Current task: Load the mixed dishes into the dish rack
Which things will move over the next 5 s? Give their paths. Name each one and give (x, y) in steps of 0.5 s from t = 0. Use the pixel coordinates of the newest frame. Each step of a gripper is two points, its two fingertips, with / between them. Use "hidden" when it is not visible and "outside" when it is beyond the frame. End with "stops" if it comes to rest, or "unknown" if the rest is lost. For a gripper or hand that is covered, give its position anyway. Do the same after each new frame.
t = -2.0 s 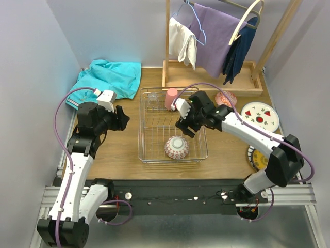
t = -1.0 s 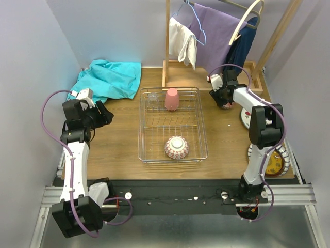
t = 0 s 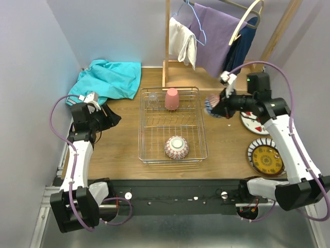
blue zigzag bowl: (213, 106) (168, 118) (150, 125) (146, 123) (148, 126) (150, 133) (152, 135) (158, 138) (162, 140) stops
red and white patterned bowl: (177, 148) (177, 148) (177, 148) (177, 148) (177, 148) (177, 148) (177, 148) (177, 148) (181, 153) stops
robot's left gripper: (112, 119)/(120, 116) (108, 108)/(117, 107) (104, 104)/(113, 104) (104, 103)/(114, 103) (105, 103)/(114, 102) (105, 104)/(115, 104) (107, 106)/(116, 106) (109, 107)/(119, 108) (110, 108)/(120, 108) (112, 108)/(121, 108) (119, 107)/(128, 110)
robot's right gripper: (211, 110)/(211, 110) (168, 117)/(168, 117) (150, 120)/(150, 120) (145, 117)/(145, 117) (148, 120)/(148, 120) (149, 126)/(149, 126) (152, 126)/(155, 129) (162, 133)/(168, 136) (173, 140)/(179, 141) (168, 114)/(175, 112) (245, 107)/(259, 105)

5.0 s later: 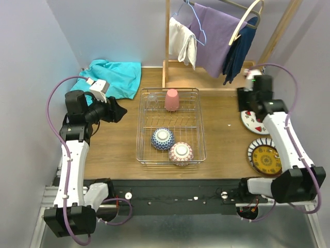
white watermelon plate: (260, 118) (260, 118) (260, 118) (260, 118) (257, 117) (240, 121) (223, 125) (223, 125) (223, 125) (223, 125) (220, 127)
robot's left gripper: (118, 107)/(127, 110) (147, 105)/(154, 112) (169, 104)/(174, 112) (169, 101)/(175, 109) (168, 101)/(174, 108) (166, 104)/(172, 111) (164, 104)/(170, 111) (163, 105)/(169, 113) stops
robot's right gripper: (238, 106)/(252, 103) (259, 127)/(271, 125) (254, 124)/(264, 122) (241, 122)/(248, 117) (239, 121)/(241, 120) (220, 130)/(221, 129) (211, 139)/(213, 136) (232, 122)/(237, 121) (237, 118)/(241, 118) (235, 121)/(238, 122) (236, 124)/(236, 124)

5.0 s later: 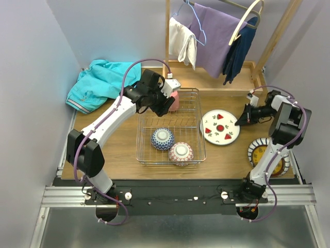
blue zigzag bowl: (162, 139) (162, 139) (162, 139) (162, 139) (162, 139) (162, 139) (162, 139) (162, 139) (162, 139) (165, 139) (170, 139)
red and white patterned bowl: (181, 153) (181, 153) (181, 153) (181, 153) (181, 153) (181, 153) (181, 153) (181, 153) (181, 153) (185, 153) (190, 152)
white watermelon plate: (220, 127) (235, 110) (237, 96) (218, 96) (206, 96) (204, 94) (202, 94) (200, 95) (199, 96) (201, 97) (203, 99)
wire dish rack: (171, 127) (171, 127) (171, 127) (171, 127) (171, 127) (171, 127) (171, 127) (171, 127) (171, 127) (175, 127) (178, 127)
robot's left gripper: (161, 105)/(167, 112) (163, 101)/(170, 109) (149, 95)/(155, 99) (133, 105)/(137, 107) (126, 116)/(131, 117) (126, 120)/(127, 120) (130, 122)/(131, 122) (132, 125)/(133, 125) (134, 127)/(135, 127) (141, 132)/(142, 132) (145, 136)/(147, 137)
robot's right gripper: (236, 124)/(236, 124) (253, 104)/(253, 104) (256, 88)/(256, 88) (243, 80)/(243, 80) (218, 89)/(218, 89) (219, 86)/(219, 86) (219, 86)/(219, 86) (213, 88)/(213, 88) (212, 89)/(212, 89) (213, 90)/(213, 90) (215, 92)/(215, 92)

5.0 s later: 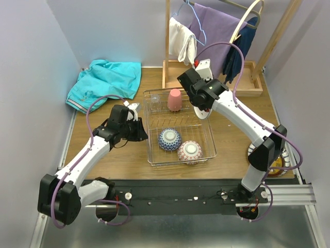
white watermelon plate: (203, 99) (201, 103) (199, 105) stops
robot's left gripper: (145, 136)/(147, 137) (142, 136)/(148, 136) (140, 134)/(146, 135) (139, 134)/(146, 135) (140, 113)/(148, 115) (149, 110)/(157, 113) (151, 105)/(159, 108) (151, 112)/(158, 116) (152, 115)/(158, 120) stops
robot's right gripper: (215, 93)/(215, 93) (210, 97)/(210, 97) (202, 100)/(204, 100) (197, 101)/(207, 97) (254, 127)/(272, 123) (243, 139)/(262, 133) (260, 111)/(278, 110) (267, 142)/(282, 139) (268, 151)/(280, 149) (270, 153)/(278, 151) (274, 147)/(278, 145)

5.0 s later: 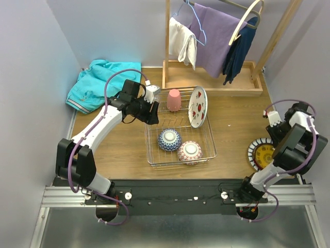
yellow patterned plate: (269, 158) (269, 158) (269, 158) (269, 158) (268, 157) (268, 157) (268, 147) (261, 133) (239, 132) (226, 132) (224, 133)
robot's left gripper: (152, 118)/(158, 122) (151, 117)/(158, 121) (152, 117)/(158, 122) (152, 119)/(159, 123) (152, 120)/(159, 124) (152, 120)/(159, 124) (153, 118)/(159, 122) (151, 117)/(158, 122) (147, 121)/(154, 125) (138, 119)/(146, 122) (138, 122)/(145, 124)
robot's right gripper: (274, 146)/(278, 145) (272, 139)/(278, 135) (270, 142)/(277, 137) (273, 143)/(278, 139) (272, 146)/(277, 142) (272, 148)/(274, 147) (280, 136)/(280, 136) (274, 123)/(274, 123) (253, 125)/(253, 125) (240, 128)/(240, 128) (233, 130)/(236, 131)

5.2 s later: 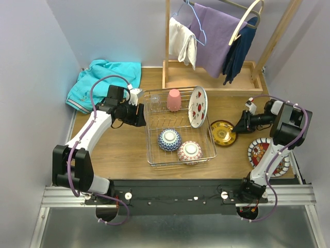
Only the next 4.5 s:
yellow patterned plate: (223, 133) (225, 125) (237, 103) (249, 82) (243, 51) (188, 45) (153, 79) (169, 98) (175, 107) (176, 107)
robot's left gripper: (138, 121)/(145, 124) (137, 121)/(145, 123) (135, 115)/(144, 117) (132, 116)/(140, 117) (129, 117)/(138, 118) (123, 122)/(131, 122) (115, 125)/(124, 124) (114, 122)/(123, 120) (115, 127)/(124, 125) (116, 128)/(125, 126)
robot's right gripper: (232, 131)/(234, 132) (236, 132)/(236, 132) (268, 106)/(268, 106) (278, 96)/(278, 96) (266, 49)/(266, 49) (215, 35)/(215, 35) (163, 78)/(163, 78) (186, 101)/(186, 101) (187, 108)/(187, 108) (189, 107)/(189, 107)

